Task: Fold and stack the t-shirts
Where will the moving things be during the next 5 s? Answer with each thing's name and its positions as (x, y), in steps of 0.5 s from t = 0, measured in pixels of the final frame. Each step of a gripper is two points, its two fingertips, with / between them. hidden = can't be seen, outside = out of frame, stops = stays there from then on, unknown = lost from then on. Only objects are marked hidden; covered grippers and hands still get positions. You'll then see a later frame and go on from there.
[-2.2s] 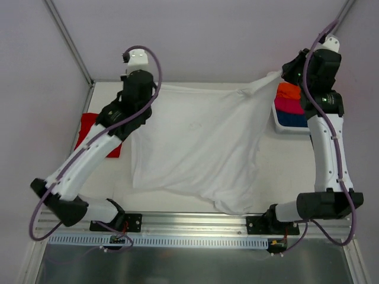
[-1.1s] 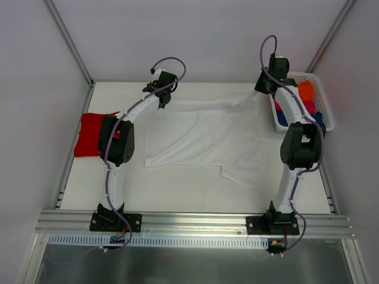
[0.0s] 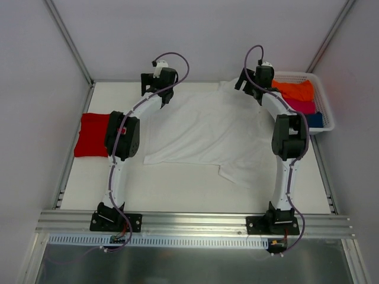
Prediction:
white t-shirt: (210, 130) (210, 130) (210, 130) (210, 130) (209, 131) (209, 145) (211, 149) (212, 153) stops
robot's left gripper: (144, 88)/(162, 87) (162, 116)/(163, 116) (165, 148)/(165, 148) (168, 152)/(168, 152) (167, 152)/(168, 152) (153, 167)/(154, 167) (150, 165)/(151, 165) (155, 114)/(166, 112) (155, 107)/(165, 105) (149, 111)/(157, 109) (151, 114)/(159, 112)
robot's right gripper: (236, 84)/(252, 90) (245, 99)/(245, 99) (232, 150)/(232, 150) (230, 170)/(230, 170) (226, 174)/(226, 174) (233, 201)/(233, 201) (233, 200)/(235, 200) (238, 143)/(263, 148) (229, 103)/(248, 109) (234, 86)/(250, 93) (240, 99)/(256, 104)

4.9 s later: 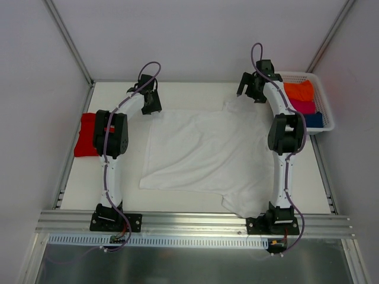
robot's left gripper: (151, 113)/(159, 111) (152, 111)/(159, 110) (152, 110)/(159, 108) (155, 109)/(156, 109) (154, 108)/(154, 108) (153, 111)/(153, 111) (150, 110)/(150, 110) (150, 110)/(150, 110) (151, 111)/(152, 110) (161, 105)/(162, 105) (167, 101)/(168, 101)
robot's right gripper: (239, 96)/(255, 102) (243, 103)/(260, 107) (243, 104)/(257, 108) (244, 106)/(245, 107) (245, 110)/(245, 110) (249, 103)/(249, 103) (247, 113)/(247, 113) (243, 96)/(245, 97) (231, 96)/(240, 100) (235, 93)/(244, 96) (240, 94)/(248, 98)

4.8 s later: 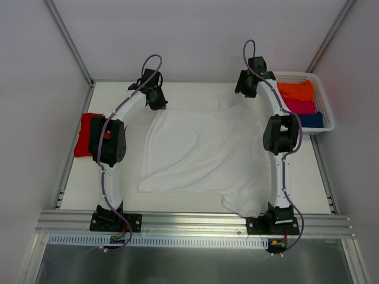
robot's left gripper: (165, 108)/(166, 107) (169, 103)/(169, 103) (170, 99)/(170, 98) (171, 99)/(171, 99) (164, 103)/(165, 103) (163, 109)/(163, 109) (162, 110)/(163, 110) (160, 115)/(161, 114) (158, 117)/(158, 117) (158, 119)/(159, 119) (155, 119)/(155, 118)
robot's right gripper: (237, 93)/(246, 96) (238, 101)/(246, 104) (239, 106)/(240, 106) (242, 93)/(243, 94) (239, 92)/(245, 98) (236, 73)/(240, 81) (238, 91)/(245, 96) (241, 96)/(248, 100) (241, 92)/(248, 97) (237, 97)/(244, 101) (232, 104)/(232, 104)

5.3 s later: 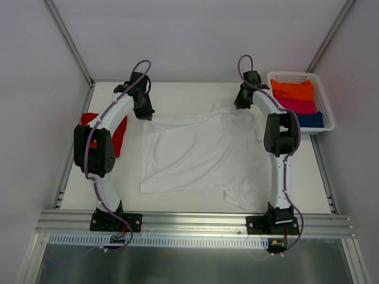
white t-shirt: (211, 155) (212, 155) (212, 161) stops
robot's left gripper: (151, 119)/(151, 119) (151, 122)/(151, 122) (146, 130)/(146, 130) (142, 140)/(148, 138) (153, 110)/(165, 108) (169, 127)/(170, 127) (170, 133)/(170, 133) (170, 133)/(171, 133) (169, 136)/(170, 136) stops
robot's right gripper: (237, 107)/(237, 107) (244, 96)/(244, 97) (247, 118)/(247, 118) (249, 131)/(250, 132) (245, 110)/(248, 111) (229, 133)/(229, 133) (232, 140)/(232, 140) (234, 152)/(234, 152) (227, 135)/(232, 137) (224, 137)/(230, 139) (228, 145)/(228, 145)

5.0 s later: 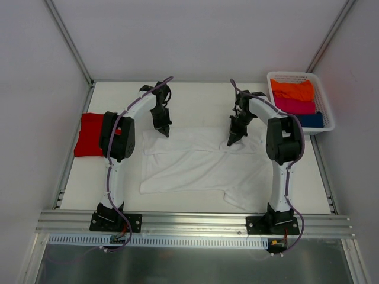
robot's right gripper: (229, 145)/(229, 145) (232, 147)/(233, 148) (230, 147)/(236, 148) (230, 139)/(232, 139) (226, 128)/(228, 129) (227, 137)/(228, 137) (228, 145)/(228, 145) (234, 144)/(234, 144) (226, 140)/(227, 140) (220, 141)/(221, 141) (229, 150)/(229, 150)

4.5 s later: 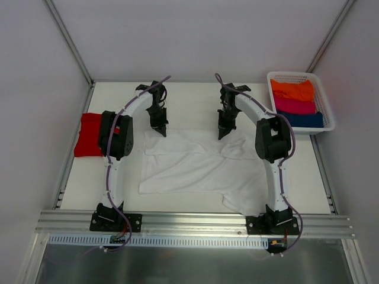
robot's left gripper: (166, 136)/(166, 136) (166, 135)/(167, 135) (167, 135)/(167, 135) (169, 129)/(169, 129) (167, 136)/(168, 136) (167, 135)/(168, 135) (168, 135)/(168, 135) (168, 134)/(168, 133) (169, 128)/(170, 128) (165, 137)/(165, 137) (162, 142)/(163, 142)
robot's right gripper: (220, 139)/(220, 139) (229, 150)/(229, 150) (235, 160)/(235, 160) (226, 136)/(229, 136) (224, 144)/(229, 144) (230, 153)/(234, 153) (232, 158)/(237, 159) (229, 165)/(234, 165) (239, 141)/(240, 141) (241, 140)/(241, 140) (240, 146)/(240, 146)

